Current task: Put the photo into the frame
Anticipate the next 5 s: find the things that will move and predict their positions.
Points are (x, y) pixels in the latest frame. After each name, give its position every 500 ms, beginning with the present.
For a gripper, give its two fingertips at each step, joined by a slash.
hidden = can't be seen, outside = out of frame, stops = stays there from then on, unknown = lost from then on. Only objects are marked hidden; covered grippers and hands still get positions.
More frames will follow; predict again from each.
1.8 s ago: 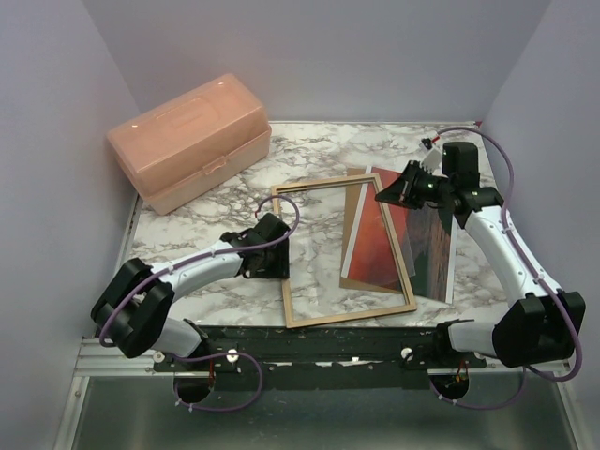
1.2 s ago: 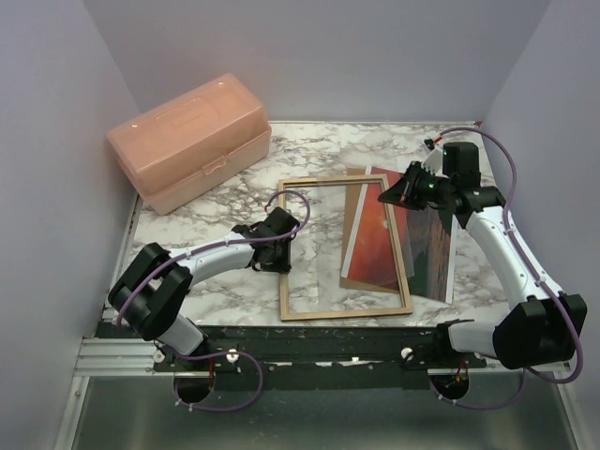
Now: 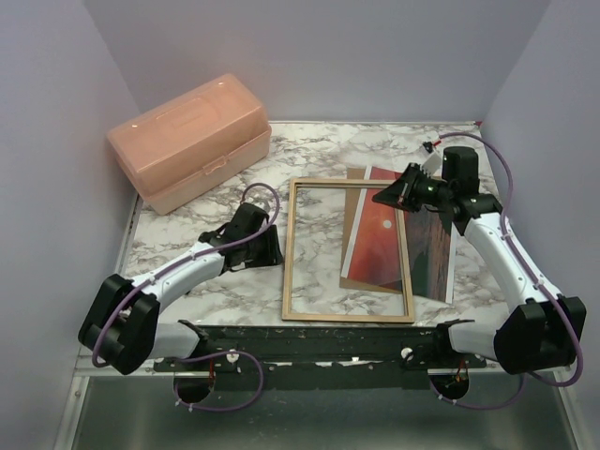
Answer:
robot's left gripper: (269, 262)/(283, 261) (275, 265)/(286, 264) (279, 263)/(287, 263) (279, 263)/(287, 262) stops
robot's right gripper: (375, 198)/(375, 198) (373, 201)/(373, 201) (370, 203)/(370, 203) (370, 207)/(370, 208) (371, 209)/(371, 209) (369, 211)/(369, 211) (367, 208)/(368, 208) (367, 211)/(367, 212) (367, 211)/(367, 211) (369, 212)/(369, 212) (370, 206)/(370, 206)

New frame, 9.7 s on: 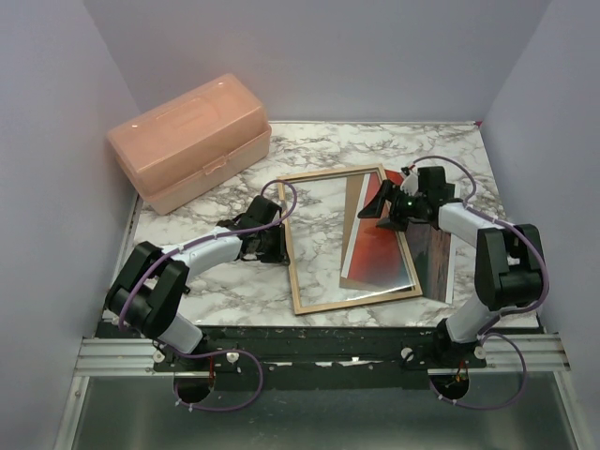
wooden picture frame: (345, 238) (345, 238) (346, 238) (347, 238) (347, 238) (336, 237) (309, 236) (282, 238) stops
clear glazing sheet: (345, 237) (345, 238) (346, 238) (347, 238) (347, 238) (336, 237) (309, 236) (282, 238) stops
robot's left gripper: (285, 261)/(289, 261) (286, 261)/(290, 261) (287, 261)/(290, 261) (288, 260)/(291, 260) (280, 261)/(293, 261) (272, 241)/(299, 243) (277, 237)/(302, 240) (279, 238)/(304, 241) (293, 248)/(318, 253) (336, 262)/(362, 270) (336, 273)/(361, 282)
robot's right gripper: (359, 215)/(375, 224) (359, 222)/(381, 232) (364, 223)/(388, 232) (372, 221)/(399, 230) (384, 219)/(413, 229) (374, 233)/(401, 243) (339, 239)/(365, 247) (313, 250)/(338, 256) (338, 222)/(362, 233) (424, 223)/(442, 247) (441, 227)/(457, 252)

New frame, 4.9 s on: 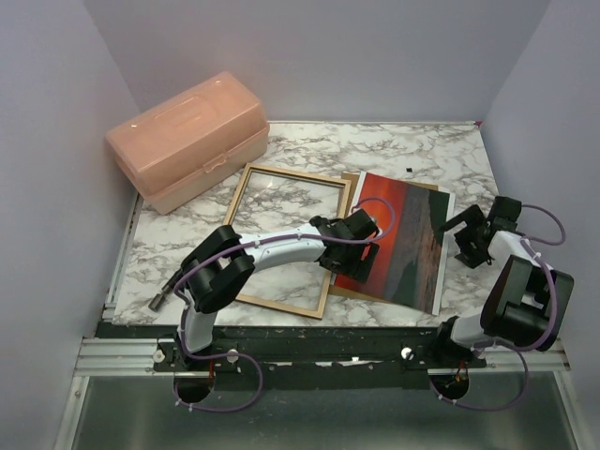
sunset photo with white back: (396, 242) (393, 239) (388, 234) (389, 232) (419, 199) (388, 207) (372, 239) (380, 244) (381, 243) (378, 241) (375, 239)
robot's left gripper: (338, 271)/(364, 281) (337, 275)/(359, 283) (338, 277)/(359, 284) (339, 275)/(361, 283) (333, 243)/(361, 252) (301, 241)/(329, 243) (288, 250)/(314, 247) (300, 259)/(322, 254) (315, 245)/(334, 240) (326, 234)/(340, 230) (322, 236)/(339, 231)
robot's right gripper: (441, 230)/(457, 256) (433, 210)/(446, 233) (422, 223)/(427, 235) (423, 227)/(423, 227) (452, 176)/(452, 176) (387, 186)/(387, 186) (325, 219)/(340, 223) (333, 218)/(355, 229) (399, 227)/(419, 246) (392, 238)/(410, 256) (390, 236)/(407, 254)

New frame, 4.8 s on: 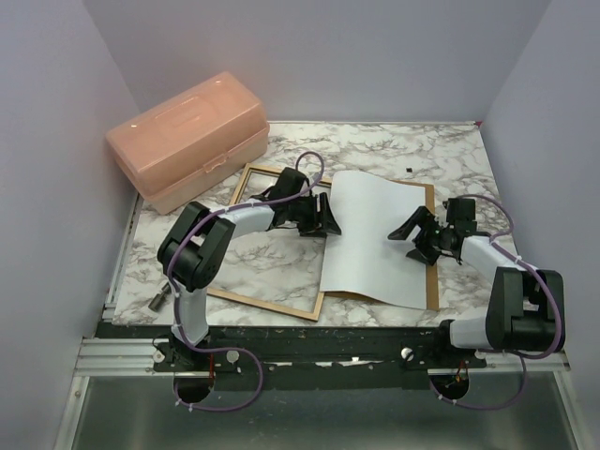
wooden picture frame: (277, 240) (277, 240) (277, 240) (277, 240) (277, 240) (277, 240) (277, 242) (293, 243) (309, 253) stops
sunset photo with white back: (376, 239) (373, 239) (369, 238) (350, 230) (293, 209) (261, 212) (255, 214) (268, 217) (280, 224) (293, 234) (316, 237)
clear glazing sheet: (277, 240) (277, 240) (277, 240) (277, 240) (277, 240) (277, 240) (277, 242) (293, 243) (309, 253) stops
robot's left gripper: (327, 235)/(340, 231) (326, 233)/(340, 230) (334, 234)/(337, 233) (327, 219)/(328, 219) (277, 191)/(277, 191) (238, 196)/(238, 196) (238, 204)/(239, 204) (250, 207)/(251, 208) (264, 212)/(264, 212) (284, 214)/(284, 214) (302, 222)/(302, 222)
robot's right gripper: (391, 237)/(408, 254) (388, 236)/(405, 253) (388, 236)/(404, 253) (389, 233)/(408, 251) (374, 233)/(394, 248) (321, 254)/(342, 260) (331, 255)/(332, 255) (350, 247)/(352, 247) (366, 255)/(370, 255) (365, 242)/(391, 248) (378, 239)/(402, 251)

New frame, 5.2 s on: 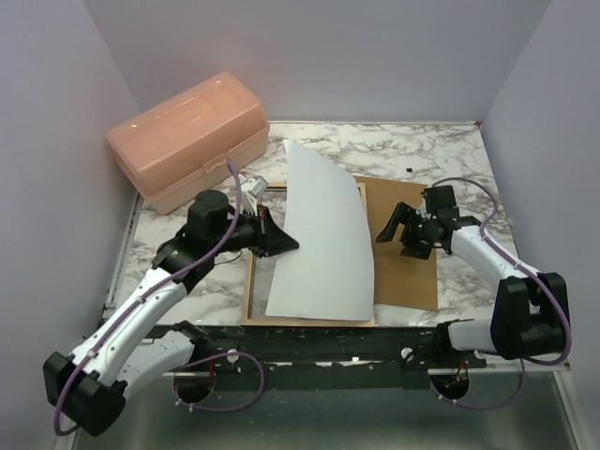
wooden picture frame: (309, 254) (309, 254) (309, 254) (309, 254) (309, 254) (309, 254) (309, 254) (285, 248) (265, 247) (258, 249) (257, 249)
sunset photo with white back: (323, 238) (314, 252) (309, 257) (311, 253) (313, 251) (309, 252) (309, 252) (285, 247) (265, 247) (259, 248) (258, 248)
brown backing board: (383, 242) (383, 242) (383, 242) (383, 242) (383, 242) (383, 242) (383, 242) (377, 244) (370, 247) stops
robot's left gripper: (298, 242)/(298, 242) (276, 259)/(276, 259) (270, 258)/(271, 258) (272, 255)/(272, 255) (274, 253)/(275, 253) (250, 250)/(280, 247) (243, 235)/(277, 236) (266, 243)/(294, 247) (293, 230)/(312, 236) (323, 219)/(335, 227) (332, 218)/(344, 226)
robot's right gripper: (377, 239)/(400, 252) (375, 242)/(398, 254) (372, 245)/(394, 258) (371, 245)/(392, 258) (370, 246)/(390, 259) (370, 248)/(391, 260) (358, 254)/(379, 265) (321, 259)/(343, 267) (291, 266)/(316, 273) (283, 261)/(308, 269) (285, 255)/(311, 264)

